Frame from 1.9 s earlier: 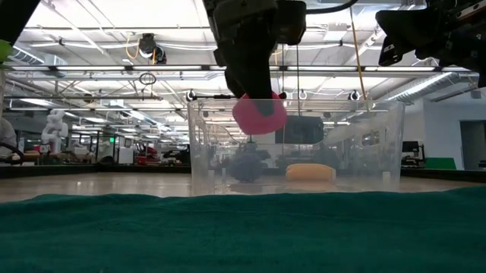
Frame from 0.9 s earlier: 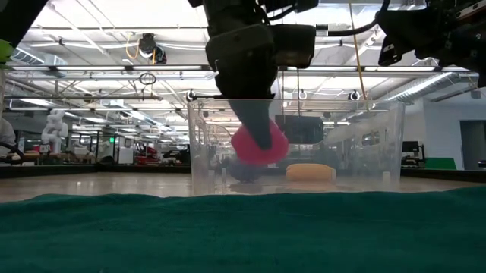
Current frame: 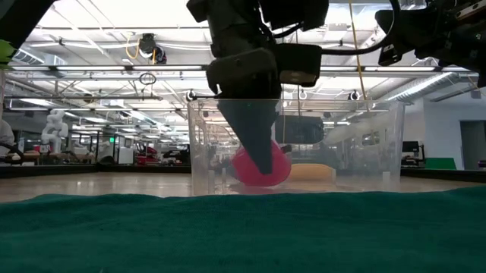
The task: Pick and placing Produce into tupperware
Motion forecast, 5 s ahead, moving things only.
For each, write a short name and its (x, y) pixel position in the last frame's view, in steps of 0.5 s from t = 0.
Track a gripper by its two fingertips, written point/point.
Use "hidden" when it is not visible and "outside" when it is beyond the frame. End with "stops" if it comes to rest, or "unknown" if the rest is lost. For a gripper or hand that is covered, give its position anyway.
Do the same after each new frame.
robot's left gripper: (271, 168)/(270, 170) (268, 175)/(266, 175) (268, 176)/(265, 177) (271, 177)/(267, 178) (282, 137)/(278, 133) (273, 75)/(269, 67) (268, 76)/(268, 75) outside outside outside outside

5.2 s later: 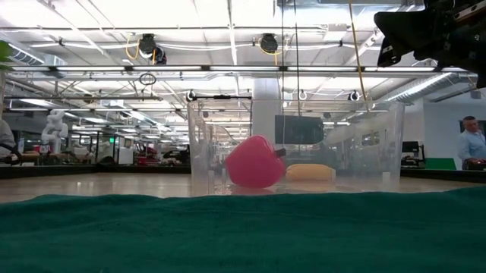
robot's left gripper: outside outside outside (155, 18)/(155, 18) (148, 14)/(148, 14) (143, 44)/(143, 44) (132, 43)/(132, 43) (130, 58)/(130, 58) stops

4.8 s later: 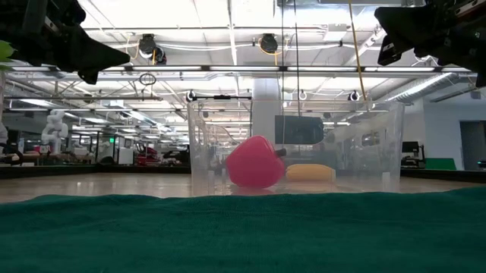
robot's right gripper: (377, 41)/(377, 41) (356, 71)/(356, 71) (345, 66)/(345, 66) (323, 70)/(323, 70) (309, 86)/(309, 86) (307, 85)/(307, 85) (303, 89)/(303, 89) (295, 106)/(295, 106) (295, 115)/(295, 115) (299, 119)/(299, 120) (300, 133)/(299, 136)

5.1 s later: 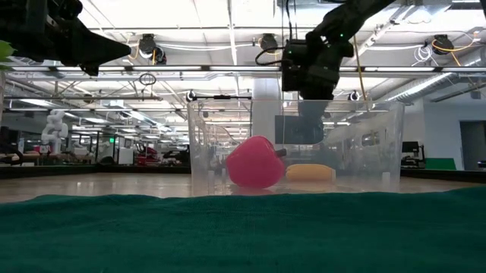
yellow toy banana: (311, 173) (311, 173) (311, 173) (311, 173) (311, 173) (311, 173) (311, 173) (311, 173) (311, 173) (311, 173) (313, 163)
robot's right gripper: (304, 137)/(302, 141) (305, 148)/(299, 150) (307, 154)/(300, 156) (306, 154)/(300, 156) (312, 165)/(302, 163) (307, 169)/(299, 167) (308, 176)/(302, 174) (306, 180)/(300, 177) (307, 192)/(302, 189) (305, 191)/(301, 189) (309, 182)/(306, 181)

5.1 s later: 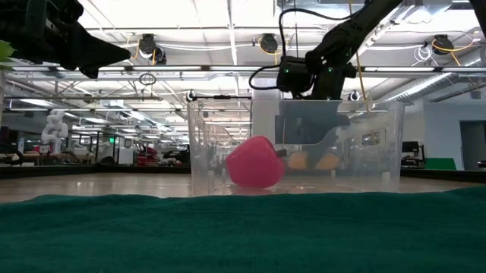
yellow toy banana: (314, 161) (305, 148) (295, 128) (293, 105) (293, 84) (294, 68) (300, 41) (311, 17) (339, 4) (355, 17) (356, 60)
robot's right gripper: (308, 176)/(304, 175) (299, 161)/(295, 161) (289, 142)/(285, 144) (287, 118)/(284, 122) (287, 100)/(284, 104) (285, 74)/(281, 80) (290, 37)/(286, 45) (303, 24)/(298, 33) (329, 10)/(324, 21) (346, 25)/(340, 36) (347, 65)/(342, 74)

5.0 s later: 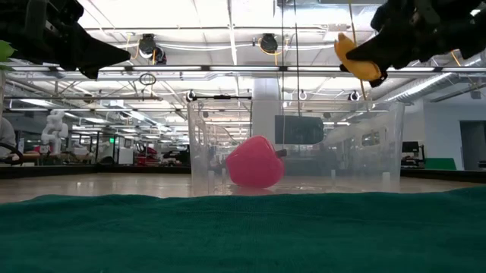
yellow toy banana: (356, 60) (355, 62) (355, 63) (351, 47) (324, 37) (310, 42) (301, 51) (298, 64) (303, 77) (306, 90) (307, 104)
robot's right gripper: (347, 65)/(342, 74) (346, 75)/(342, 83) (345, 69)/(341, 78) (344, 54)/(338, 64) (315, 40)/(310, 50) (292, 54)/(288, 64) (292, 59)/(287, 69) (290, 83)/(288, 92) (293, 89)/(292, 99) (295, 116)/(293, 124) (297, 127)/(292, 134)

